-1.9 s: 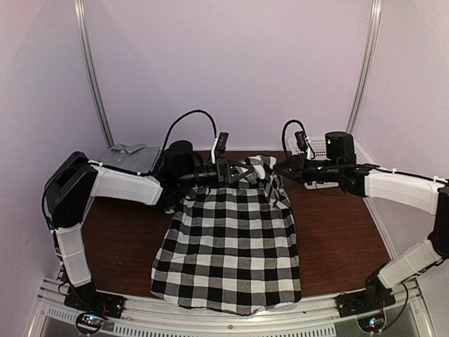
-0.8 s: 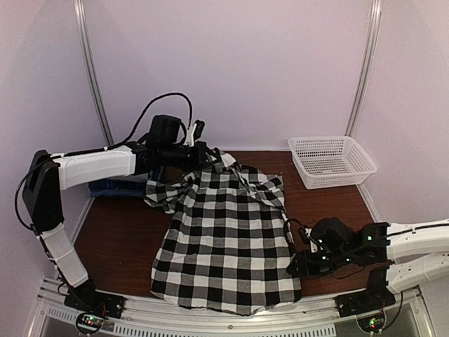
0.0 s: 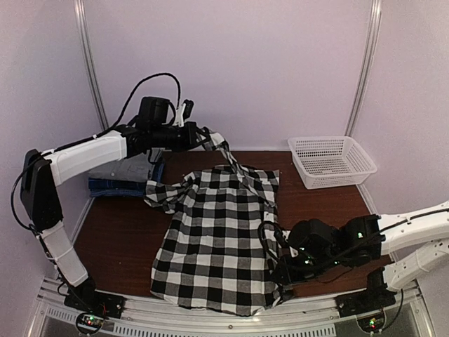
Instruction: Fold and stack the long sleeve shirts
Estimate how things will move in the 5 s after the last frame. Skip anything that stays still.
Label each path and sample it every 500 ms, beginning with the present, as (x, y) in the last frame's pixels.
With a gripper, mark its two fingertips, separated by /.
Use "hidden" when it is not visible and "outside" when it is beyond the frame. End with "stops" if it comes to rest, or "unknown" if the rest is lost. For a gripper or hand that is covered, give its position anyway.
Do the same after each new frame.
left gripper: (210, 137)/(210, 140) (199, 138)/(199, 140) (198, 140)/(198, 142) (199, 138)/(199, 141) (197, 131)/(197, 134) (191, 125)/(191, 128) (184, 130)/(184, 133) (179, 135)/(179, 138) (176, 137)/(176, 140) (175, 138)/(175, 141) (177, 142)/(177, 145)
right gripper: (271, 277)/(273, 279) (253, 277)/(256, 279) (250, 291)/(254, 293) (249, 291)/(253, 293) (242, 291)/(245, 293) (232, 289)/(236, 292) (228, 290)/(231, 292) (226, 292)/(231, 295) (225, 292)/(232, 297) (233, 265)/(239, 271) (254, 210)/(257, 215)

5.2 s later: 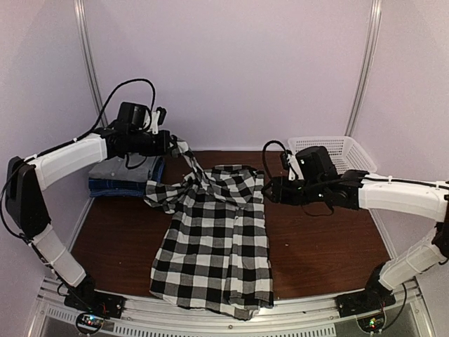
left gripper: (177, 144)/(177, 147) (192, 153)/(192, 156) (215, 181)/(215, 184) (238, 226)/(236, 228) (250, 252)/(247, 255) (243, 234)/(237, 239) (226, 210)/(221, 215) (221, 202)/(217, 208) (222, 203)/(217, 208) (222, 200)/(217, 206) (227, 194)/(223, 199)
right gripper: (262, 190)/(264, 194) (251, 197)/(253, 201) (252, 198)/(254, 202) (266, 195)/(268, 199) (271, 199)/(273, 203) (265, 215)/(267, 220) (250, 246)/(255, 252) (242, 264)/(249, 272) (240, 274)/(247, 280) (236, 275)/(244, 281) (242, 254)/(248, 261)

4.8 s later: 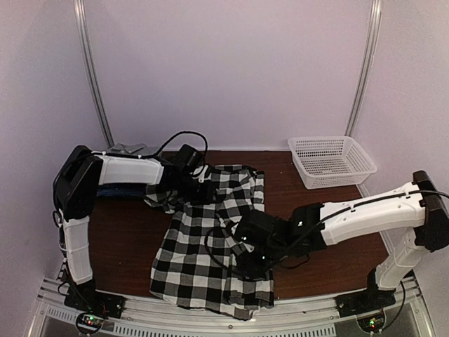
black and white checked shirt: (215, 243) (215, 243) (215, 243) (215, 243) (216, 242) (217, 242) (218, 241) (228, 231) (234, 225) stops
left gripper: (222, 196)/(217, 201) (238, 188)/(234, 194) (248, 187)/(243, 191) (254, 177)/(248, 182) (244, 171)/(238, 176) (220, 174)/(217, 179) (197, 176)/(195, 182) (194, 194)/(192, 200) (192, 215)/(189, 222) (188, 238)/(186, 247) (185, 262)/(182, 273)
right gripper: (236, 270)/(243, 277) (256, 219)/(260, 224) (268, 202)/(270, 206) (267, 201)/(269, 205) (263, 192)/(265, 196) (261, 184)/(263, 187) (259, 175)/(260, 178) (266, 167)/(267, 170) (266, 173)/(268, 176) (260, 189)/(263, 194) (254, 206)/(257, 212)

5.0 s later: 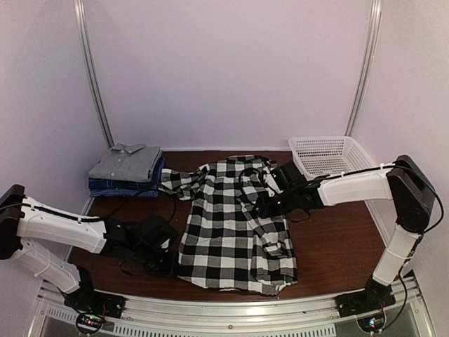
black and white checked shirt: (234, 225) (235, 229) (234, 232) (234, 232) (234, 232) (234, 232) (234, 232) (234, 231) (235, 232) stops
left gripper: (184, 264)/(182, 275) (186, 260)/(184, 266) (188, 243)/(185, 248) (179, 188)/(176, 194) (188, 172)/(181, 178) (211, 177)/(204, 182) (208, 186)/(203, 189) (200, 165)/(196, 168) (208, 164)/(205, 167) (218, 173)/(216, 176) (223, 182)/(221, 185)
right gripper: (253, 208)/(257, 214) (260, 214)/(264, 220) (266, 214)/(268, 220) (269, 197)/(271, 203) (273, 190)/(275, 195) (279, 188)/(280, 192) (280, 189)/(281, 193) (278, 192)/(279, 196) (268, 184)/(270, 189) (248, 178)/(250, 184) (226, 179)/(228, 189)

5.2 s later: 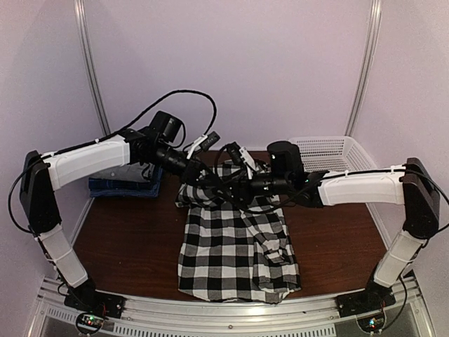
black and white checked shirt: (237, 234) (237, 234) (237, 231) (237, 226) (238, 222) (241, 220) (248, 219) (254, 218) (257, 219) (257, 222) (258, 225)
left gripper: (223, 183)/(221, 186) (222, 182)/(219, 185) (196, 189)/(192, 195) (176, 222)/(174, 227) (179, 260)/(177, 266) (190, 273)/(187, 278) (208, 269)/(205, 273) (226, 266)/(223, 268) (241, 272)/(238, 274) (249, 275)/(244, 278) (254, 258)/(244, 264)
right gripper: (218, 183)/(219, 194) (218, 185)/(218, 190) (226, 163)/(227, 167) (241, 139)/(242, 142) (254, 125)/(255, 128) (263, 117)/(264, 120) (276, 114)/(276, 118) (288, 112)/(289, 116) (296, 116)/(297, 120) (295, 122)/(295, 126) (294, 129)/(295, 132)

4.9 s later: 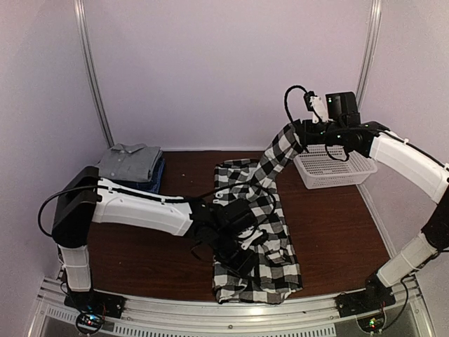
black and white checked shirt: (257, 225) (258, 225) (258, 227) (257, 231) (256, 235) (257, 235) (257, 235) (257, 235) (257, 235) (257, 234) (257, 228)
left gripper: (256, 276)/(247, 281) (248, 213)/(239, 220) (245, 191)/(240, 196) (247, 196)/(243, 201) (247, 196)/(243, 201) (247, 196)/(243, 201) (247, 196)/(243, 201) (247, 196)/(243, 201) (247, 196)/(243, 201) (247, 193)/(242, 198) (249, 187)/(245, 193)
right gripper: (293, 129)/(293, 133) (299, 130)/(300, 134) (298, 138)/(299, 142) (287, 145)/(288, 148) (287, 141)/(288, 146) (294, 187)/(295, 192) (309, 217)/(312, 223) (307, 222)/(309, 229) (304, 222)/(306, 227) (305, 207)/(307, 211) (300, 153)/(301, 157)

